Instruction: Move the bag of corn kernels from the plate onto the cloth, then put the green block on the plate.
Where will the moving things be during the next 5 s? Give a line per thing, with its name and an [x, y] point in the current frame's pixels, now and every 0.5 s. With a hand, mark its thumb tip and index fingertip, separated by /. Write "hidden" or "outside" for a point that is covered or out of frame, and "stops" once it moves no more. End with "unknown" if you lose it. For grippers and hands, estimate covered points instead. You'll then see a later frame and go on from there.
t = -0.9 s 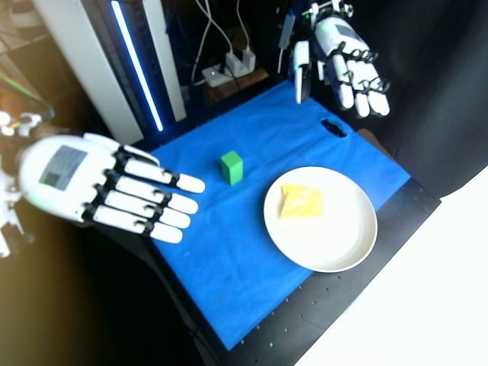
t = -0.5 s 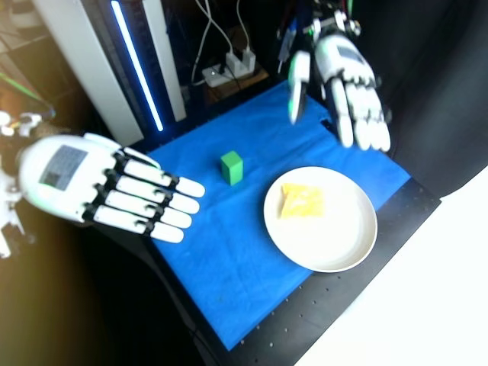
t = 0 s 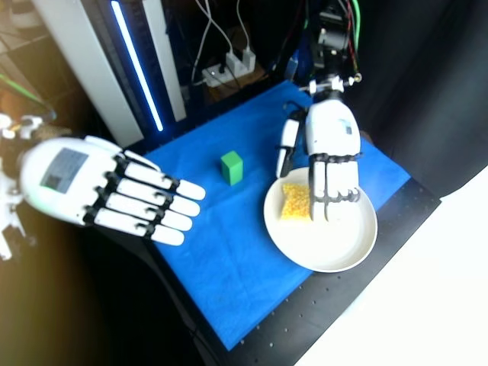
bag of yellow corn kernels: [302, 201] [305, 196] [305, 185] [293, 151] [275, 130] [258, 130] [258, 130] [258, 130] [258, 130] hidden [258, 130]
white round plate: [320, 219] [332, 218] [341, 218] stops
left white robot hand: [159, 170]/[204, 194] [160, 170]/[204, 193] [160, 169]/[205, 191] [162, 168]/[207, 190] [163, 167]/[208, 190] [173, 165]/[215, 187] [195, 163]/[232, 180] [216, 162]/[249, 173] [233, 160]/[252, 163] [276, 149]/[301, 145] [327, 178]/[350, 177]
right white robot hand: [280, 175]/[317, 220] [287, 178]/[309, 218] [291, 174]/[300, 208] [279, 141]/[286, 168] [258, 115]/[274, 142] [244, 103]/[280, 134] [267, 98]/[310, 121] [289, 93]/[341, 109] [302, 90]/[360, 101] [302, 92]/[355, 104] [302, 95]/[351, 108]

